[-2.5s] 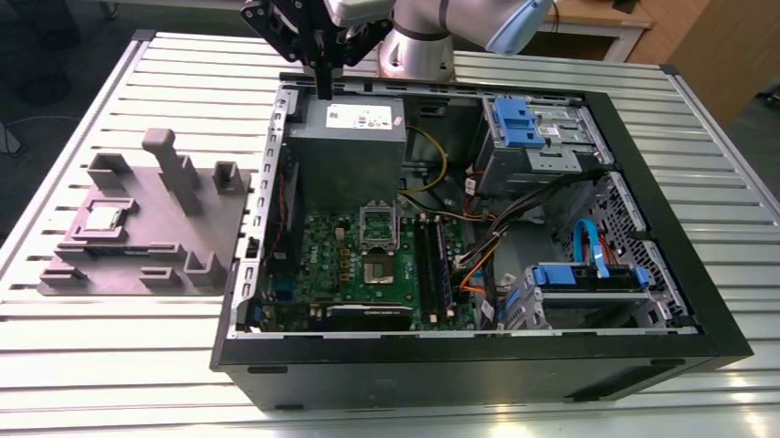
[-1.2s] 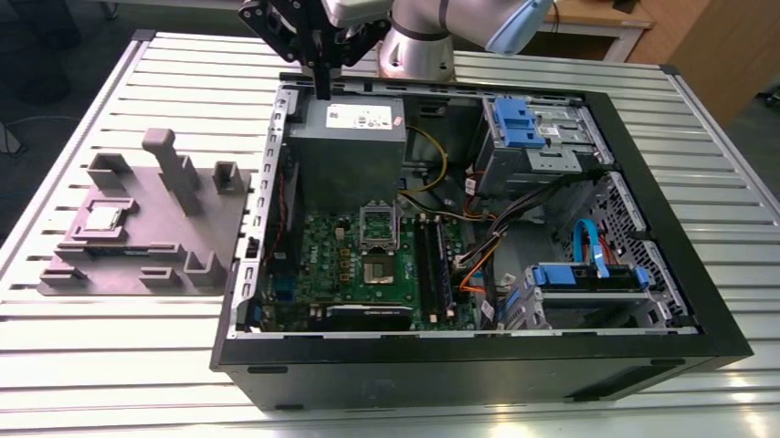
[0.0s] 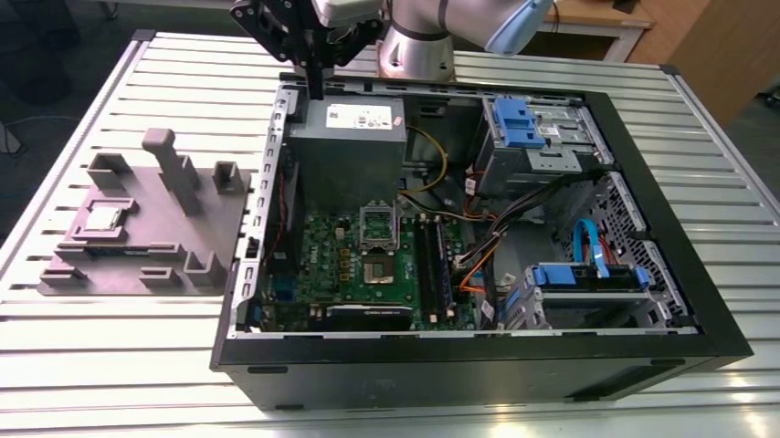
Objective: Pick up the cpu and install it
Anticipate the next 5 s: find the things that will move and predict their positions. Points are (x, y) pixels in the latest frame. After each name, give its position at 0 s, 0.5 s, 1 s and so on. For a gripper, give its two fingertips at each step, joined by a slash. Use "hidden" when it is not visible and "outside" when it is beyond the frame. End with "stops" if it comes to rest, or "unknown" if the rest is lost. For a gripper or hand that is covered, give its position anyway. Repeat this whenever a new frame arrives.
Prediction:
gripper: (318, 99)/(318, 99) (317, 99)/(316, 99) (315, 99)/(315, 99) (314, 99)/(314, 99) (303, 99)/(303, 99) (302, 99)/(302, 99) (299, 99)/(299, 99) (297, 99)/(297, 99) (295, 99)/(295, 99) stops

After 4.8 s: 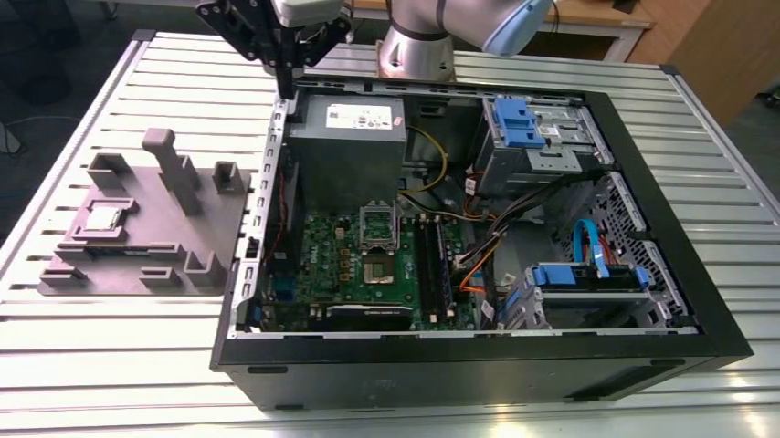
gripper: (290, 99)/(290, 99) (289, 99)/(289, 99) (289, 99)/(288, 99) (288, 99)/(287, 99) (287, 99)/(287, 99) (286, 100)/(286, 100) (282, 103)/(281, 103) (281, 103)/(280, 103) stops

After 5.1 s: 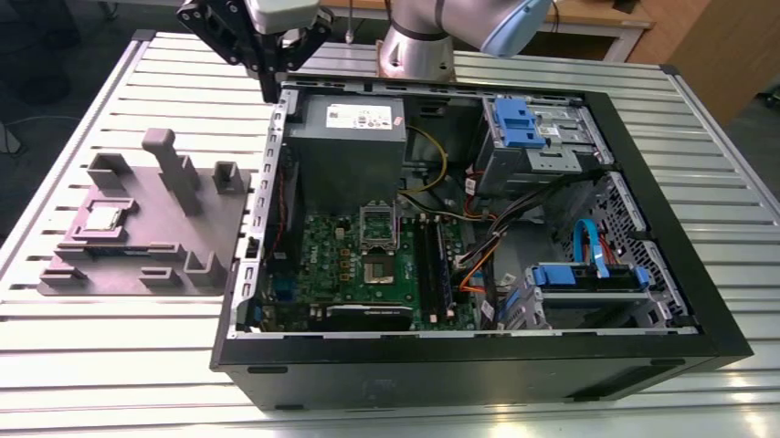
gripper: (274, 103)/(274, 103) (270, 103)/(270, 103) (267, 103)/(267, 103) (265, 103)/(265, 103) (264, 103)/(264, 103) (252, 106)/(252, 106) (250, 106)/(250, 106) (249, 106)/(248, 106) stops

